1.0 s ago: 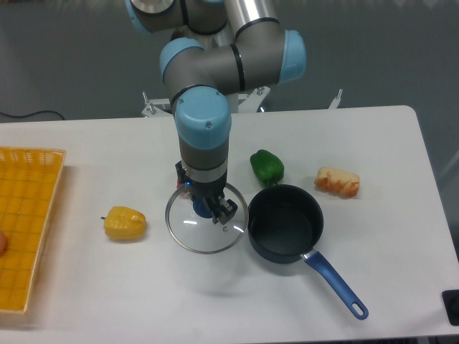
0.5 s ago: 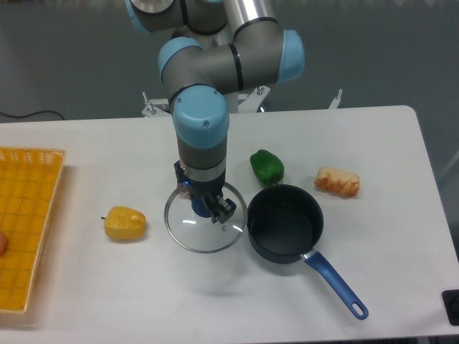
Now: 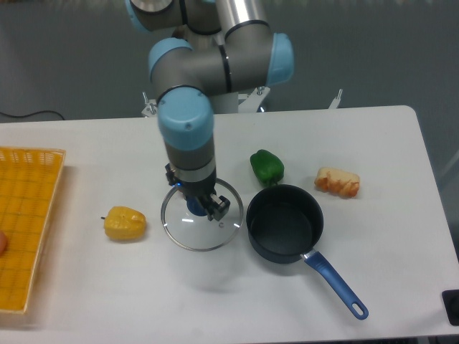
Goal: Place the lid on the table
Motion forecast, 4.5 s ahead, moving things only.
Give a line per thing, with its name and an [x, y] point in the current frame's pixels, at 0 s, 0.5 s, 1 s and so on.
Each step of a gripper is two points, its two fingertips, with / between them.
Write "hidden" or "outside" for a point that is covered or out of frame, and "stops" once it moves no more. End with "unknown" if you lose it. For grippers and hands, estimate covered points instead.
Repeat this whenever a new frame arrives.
glass lid with blue knob: [202, 214] [194, 224] [189, 234] [191, 239] [193, 243] [194, 246] [192, 248] stops
gripper: [209, 214]/[193, 202] [198, 219]/[183, 206] [193, 235]/[179, 224] [196, 240]/[181, 228] [198, 246]/[184, 234] [198, 248]/[184, 236] [196, 251]/[182, 239] stops

